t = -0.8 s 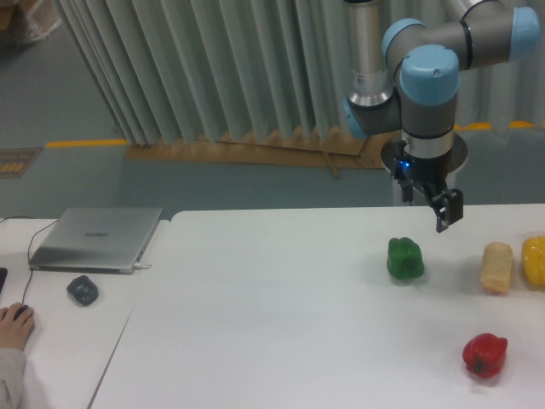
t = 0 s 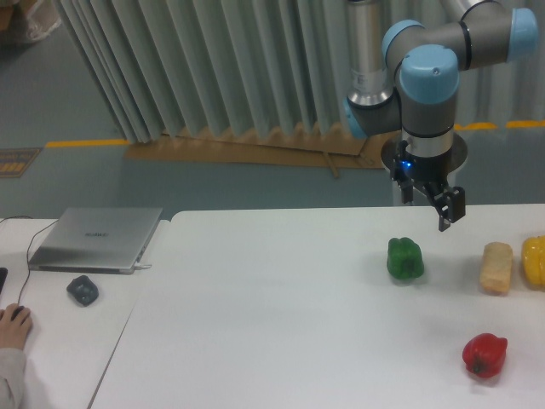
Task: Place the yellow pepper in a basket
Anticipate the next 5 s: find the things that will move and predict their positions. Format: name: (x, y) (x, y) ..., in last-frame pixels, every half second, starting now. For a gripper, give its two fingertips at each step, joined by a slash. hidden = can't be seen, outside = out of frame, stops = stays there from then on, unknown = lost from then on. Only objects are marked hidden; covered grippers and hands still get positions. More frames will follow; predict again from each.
gripper: (454, 227)/(418, 202) (455, 227)/(419, 202) (458, 227)/(421, 203) (498, 249)/(455, 228) outside/(514, 224) outside outside/(534, 236) outside/(532, 245) outside/(539, 245) outside/(536, 245) outside/(541, 248)

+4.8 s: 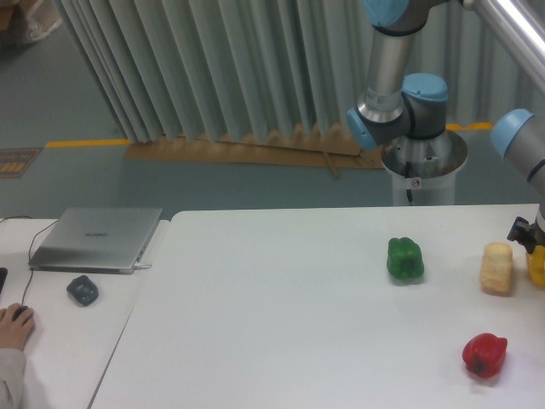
yellow pepper: (541, 263) (541, 263) (541, 262) (541, 262) (541, 262) (541, 262) (539, 260) (538, 247) (536, 230) hidden hidden
gripper: outside/(542, 248) outside/(536, 243) outside/(527, 235) outside/(529, 233) outside/(533, 238) outside/(534, 243) outside/(538, 247) outside/(531, 235) outside outside outside

